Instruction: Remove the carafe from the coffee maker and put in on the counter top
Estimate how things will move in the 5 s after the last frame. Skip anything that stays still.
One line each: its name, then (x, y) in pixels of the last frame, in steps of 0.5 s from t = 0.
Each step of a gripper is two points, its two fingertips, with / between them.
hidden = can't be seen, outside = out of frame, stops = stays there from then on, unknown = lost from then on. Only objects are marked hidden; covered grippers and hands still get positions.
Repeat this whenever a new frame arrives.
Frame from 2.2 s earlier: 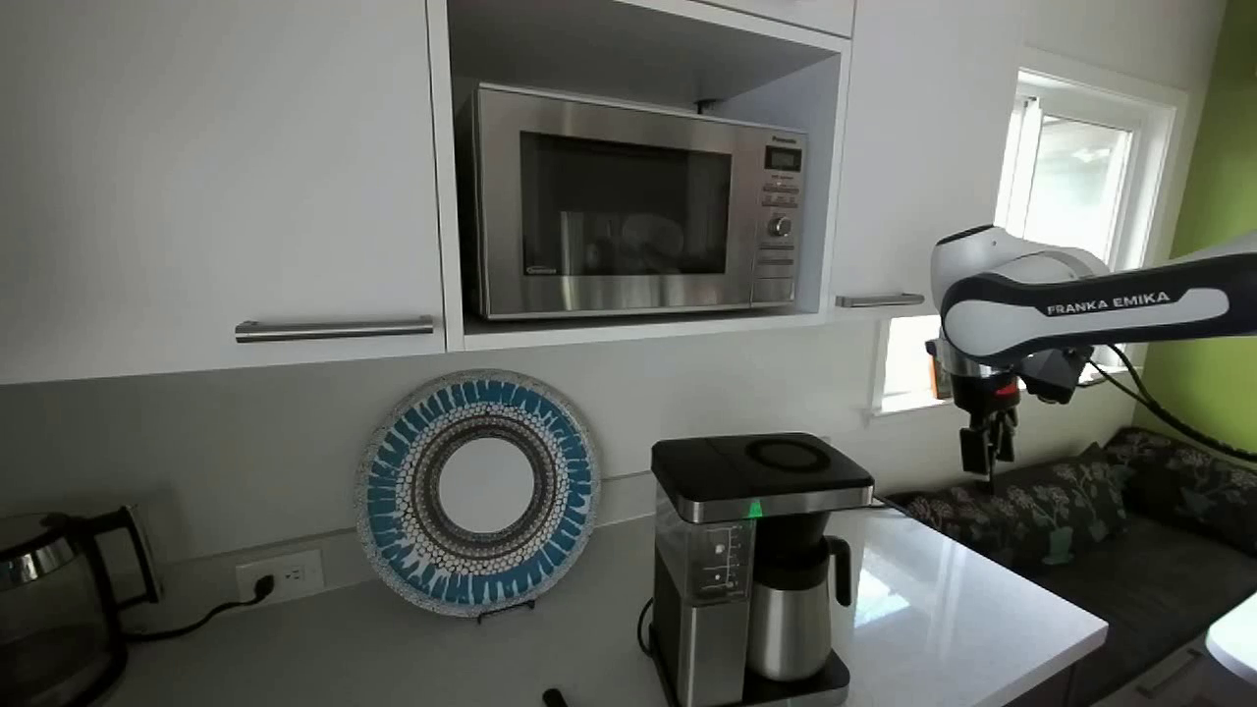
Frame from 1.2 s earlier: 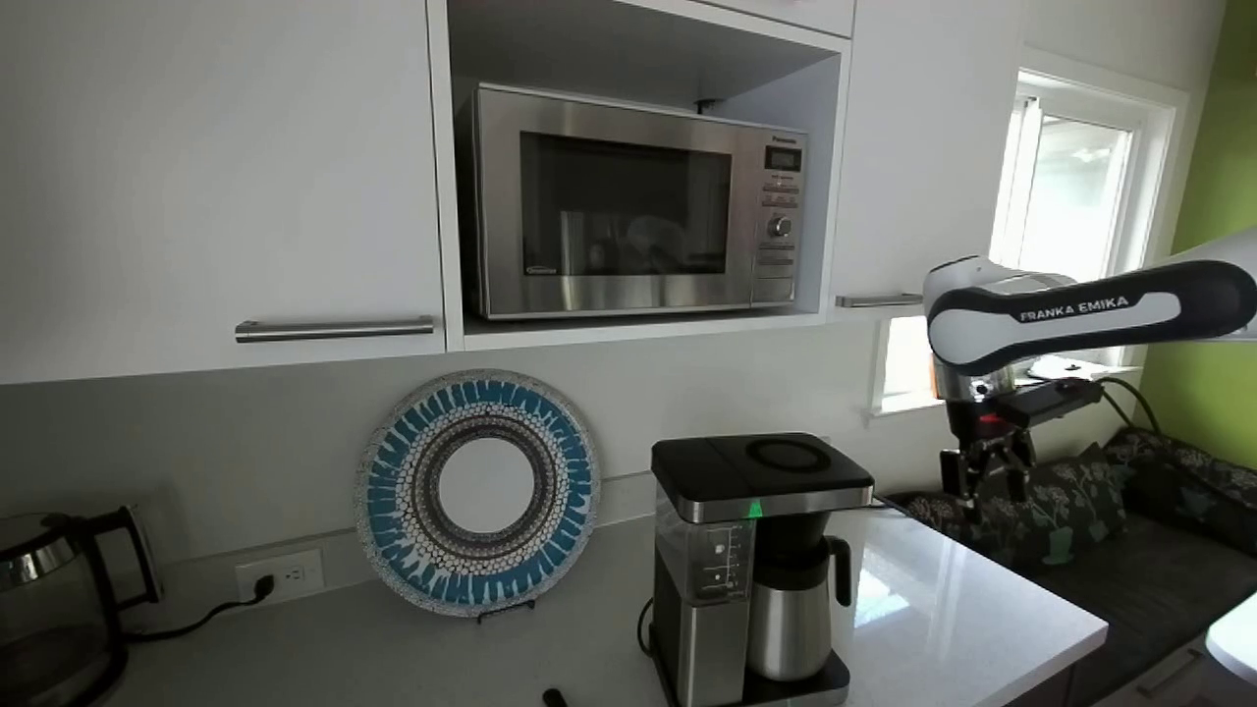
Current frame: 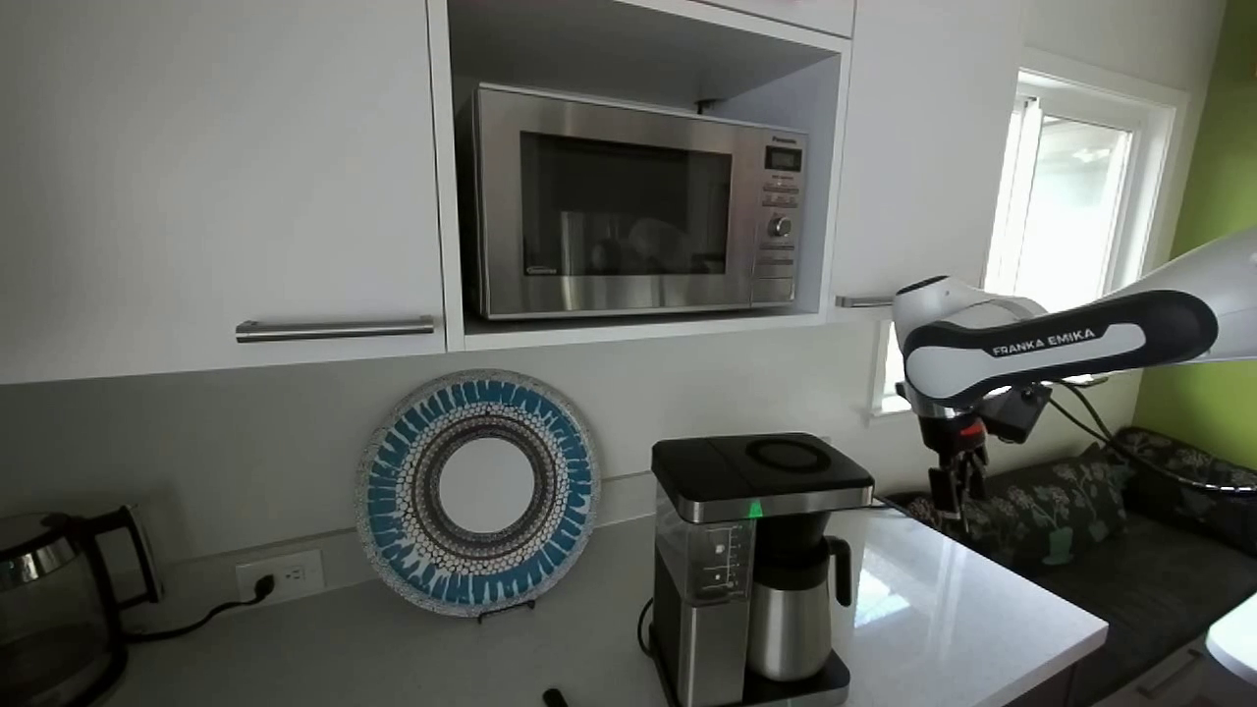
gripper: (979, 498)/(961, 530) (963, 496)/(958, 529) (941, 491)/(940, 518) (934, 502)/(948, 524) (915, 519)/(938, 545) (902, 521)/(929, 546) (868, 531)/(902, 558) (836, 536)/(874, 564) (820, 542)/(847, 563) (820, 550)/(833, 561) (820, 549)/(834, 560)

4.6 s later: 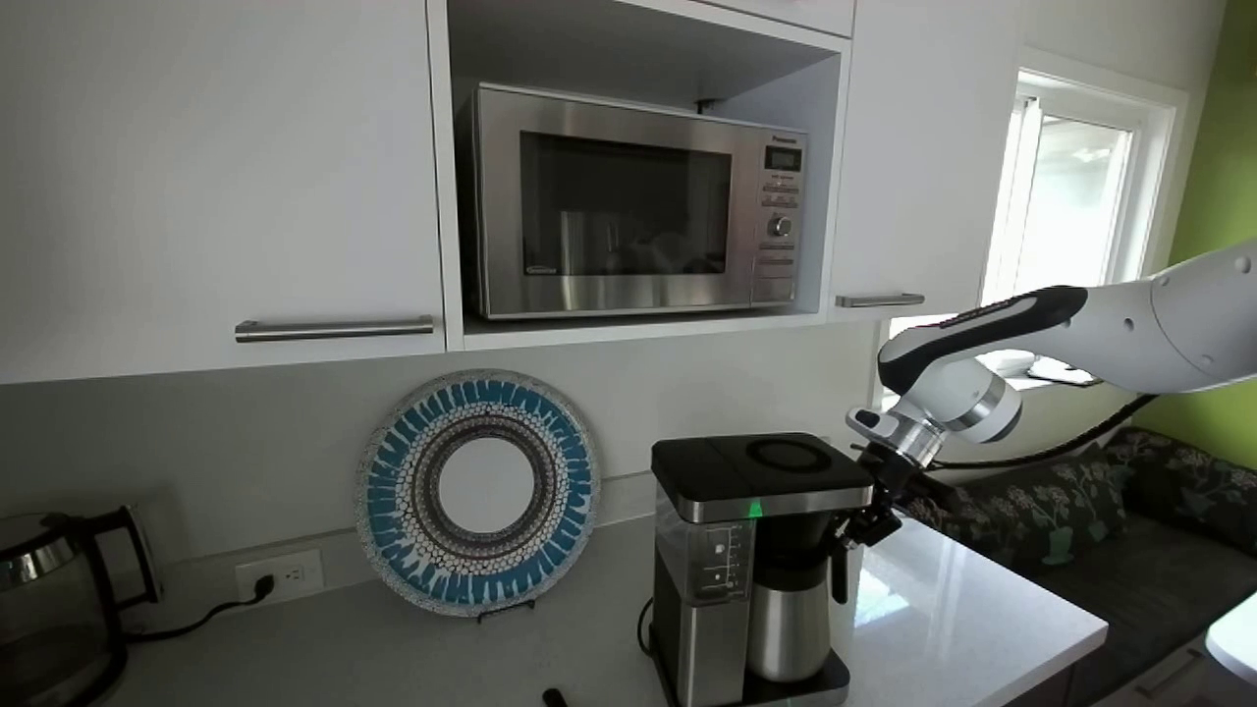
stainless steel carafe: (792, 611) (796, 606) (809, 598) (820, 593) (830, 591) (839, 589) (845, 588) (851, 583) (853, 583) (858, 581) (865, 581)
gripper: (820, 550)/(833, 561) (821, 549)/(835, 559) (840, 541)/(853, 551) (855, 539)/(869, 549) (865, 538)/(879, 548) (874, 537)/(888, 547) (880, 536)/(894, 546) (884, 531)/(898, 541) (885, 530)/(899, 540) (890, 529)/(903, 539) (895, 529)/(908, 539)

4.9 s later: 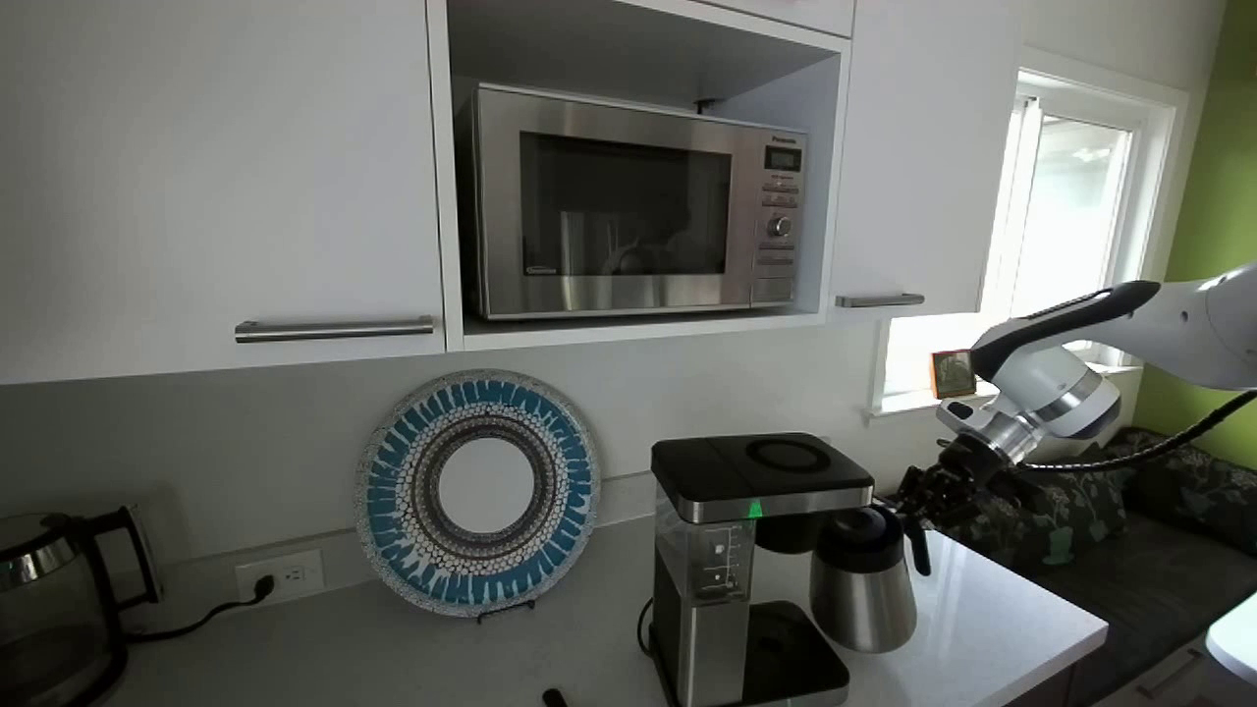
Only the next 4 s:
stainless steel carafe: (864, 581) (874, 583) (883, 584) (891, 586) (884, 591) stops
gripper: (895, 529)/(908, 539) (901, 530)/(914, 540) (906, 531)/(919, 541) (914, 534)/(927, 544) (914, 535)/(928, 545) (916, 554)/(929, 564) (914, 525)/(940, 545) (932, 486)/(969, 513) (964, 469)/(1002, 491)

